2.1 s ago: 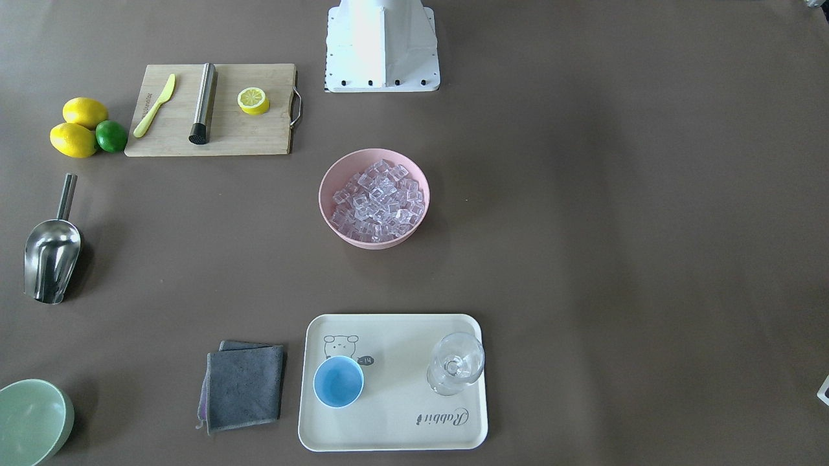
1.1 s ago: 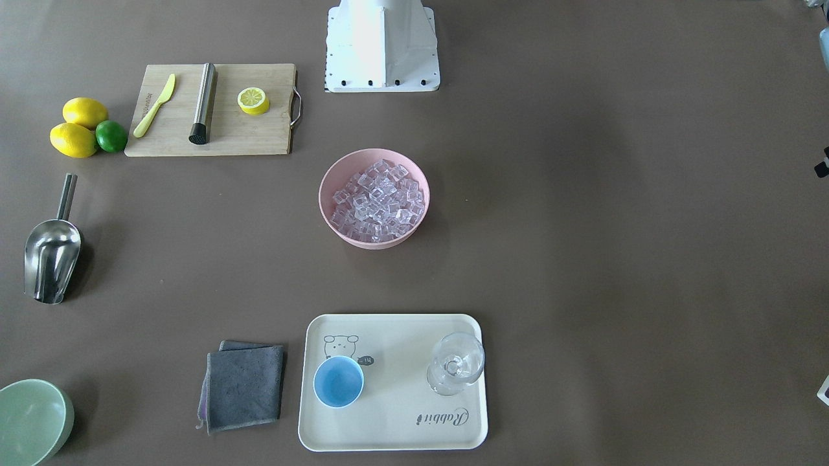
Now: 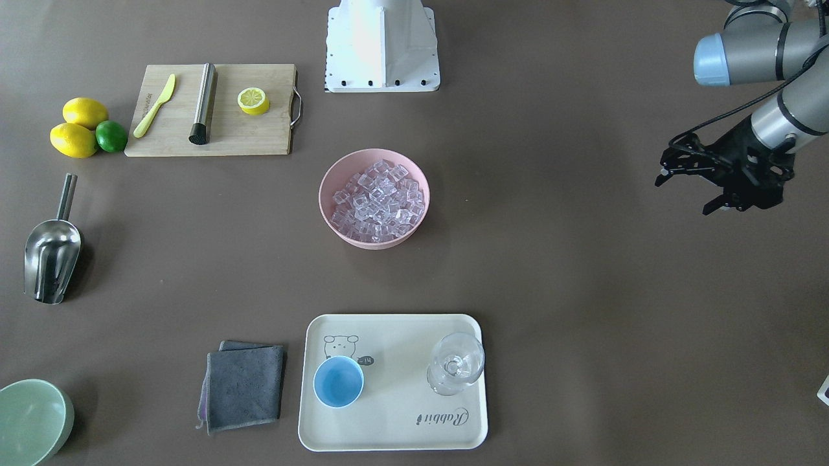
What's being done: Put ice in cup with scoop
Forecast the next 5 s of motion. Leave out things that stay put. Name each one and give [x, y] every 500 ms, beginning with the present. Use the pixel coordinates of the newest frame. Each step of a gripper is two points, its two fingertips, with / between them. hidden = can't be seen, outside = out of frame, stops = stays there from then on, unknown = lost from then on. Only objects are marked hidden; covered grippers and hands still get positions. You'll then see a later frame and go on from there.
metal scoop: [54, 249] [54, 249] [54, 249] [54, 249] [54, 249] [54, 249] [65, 231] [79, 207] [93, 183] [131, 158] [175, 133]
robot's left gripper: [705, 212]/[660, 186] [568, 202]/[537, 165] [489, 196]/[469, 158] [465, 209]/[452, 172] [446, 229]/[438, 190] [432, 238]/[424, 199] [428, 238]/[418, 198] [427, 233]/[418, 193] [442, 225]/[433, 185] stops
robot's right gripper: outside [8, 201]/outside [57, 208]/[9, 205] [79, 205]/[34, 203] [90, 201]/[46, 199] [87, 203]/[61, 201] [81, 199]/[71, 199] [83, 179]/[71, 180] [93, 149]/[80, 156] [88, 139]/[80, 148] [98, 133]/[95, 144]

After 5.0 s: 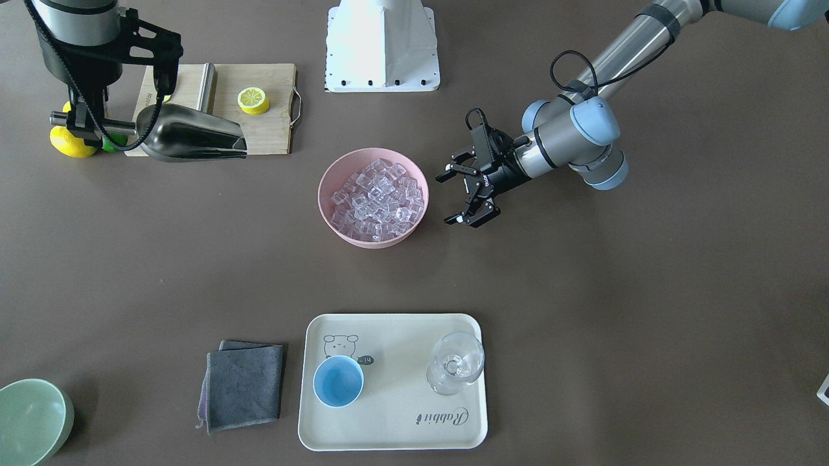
metal scoop: [176, 132] [220, 148] [264, 164] [285, 176] [302, 188] [318, 196] [329, 193] [341, 189] [340, 192] [339, 196] [337, 199]
robot's left gripper: [444, 226]/[435, 187] [434, 233]/[425, 194] stops
robot's right gripper: [98, 133]/[96, 144] [151, 158]/[152, 170] [204, 165]/[206, 177] [228, 173]/[231, 185] [245, 181]/[247, 193] [264, 188]/[265, 200] [282, 187]/[283, 197] [287, 183]/[287, 193] [269, 185]/[268, 194] [282, 197]/[279, 205] [289, 199]/[285, 206]

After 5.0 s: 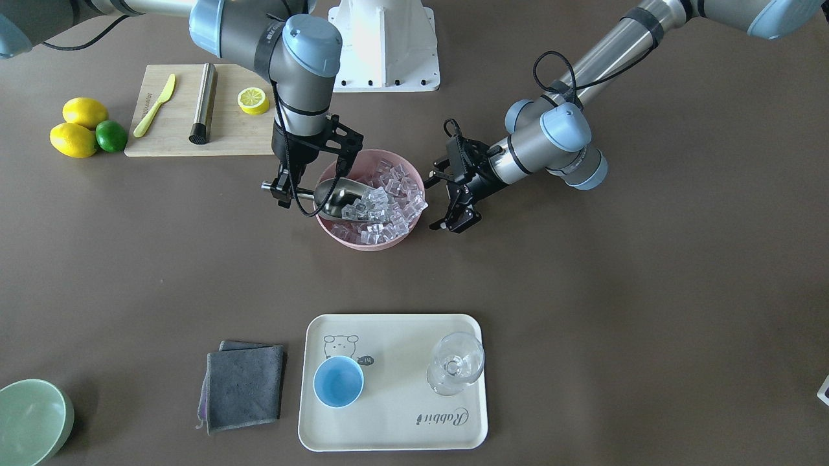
metal scoop: [337, 199] [338, 187] [339, 175] [325, 185] [302, 217] [274, 264] [261, 298] [267, 317] [272, 336] [270, 344] [263, 344]
clear ice cubes: [369, 206] [365, 192] [362, 179] [336, 189] [309, 222] [283, 270] [274, 306] [283, 328] [292, 349] [304, 363] [319, 370]
robot's left gripper: [428, 232]/[420, 193] [428, 232]/[420, 193] [429, 232]/[420, 193] [429, 232]/[421, 194] [429, 232]/[420, 193] [430, 232]/[421, 194] [432, 235]/[423, 197] [430, 236]/[420, 197] [442, 241]/[428, 202] [489, 241]/[467, 202] [576, 245]/[540, 213]
robot's right gripper: [289, 199]/[285, 206] [292, 190]/[287, 198] [288, 178]/[283, 186] [274, 183]/[268, 190] [247, 206]/[240, 214] [220, 241]/[212, 250] [212, 247]/[202, 256] [220, 266]/[211, 276] [214, 279]/[204, 290] [204, 292]/[194, 304] [204, 296]/[194, 308]

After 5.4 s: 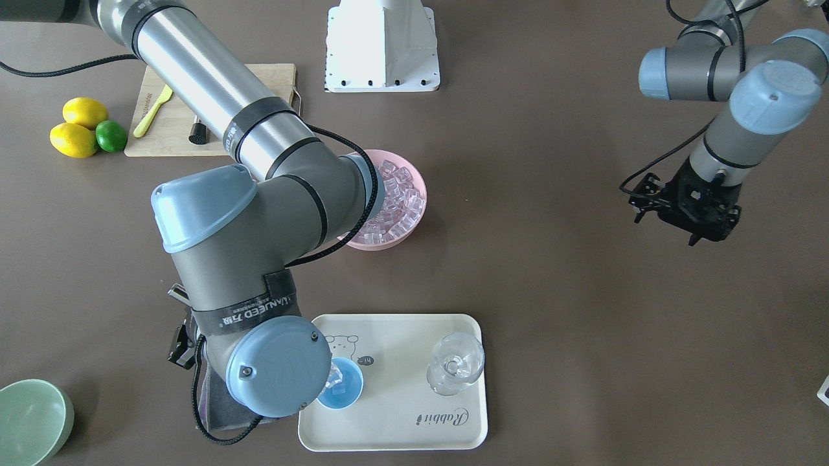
metal scoop: [256, 344] [257, 348] [258, 352] [212, 346] [85, 324] hidden hidden hidden hidden hidden [6, 235]
clear ice cubes: [330, 377] [338, 380] [345, 383] stops
robot's left gripper: [690, 244]/[639, 223] [808, 196]/[757, 189] outside stops
robot's right gripper: [205, 296]/[195, 308] [205, 295]/[196, 308] [209, 296]/[200, 309] [148, 291]/[137, 305] [23, 254]/[7, 265] outside outside outside outside [31, 171]/[19, 171] [34, 186]/[23, 186]

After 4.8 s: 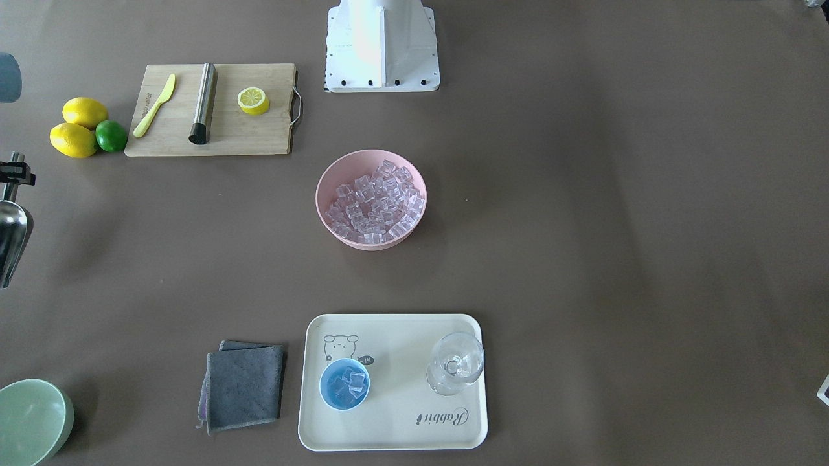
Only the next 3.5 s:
metal scoop: [5, 230] [6, 239] [7, 248] stops
robot's right gripper: [34, 180]/[23, 179] [34, 188]/[23, 188] [34, 193]/[23, 193] [40, 203]/[16, 204] [43, 205]/outside outside outside outside

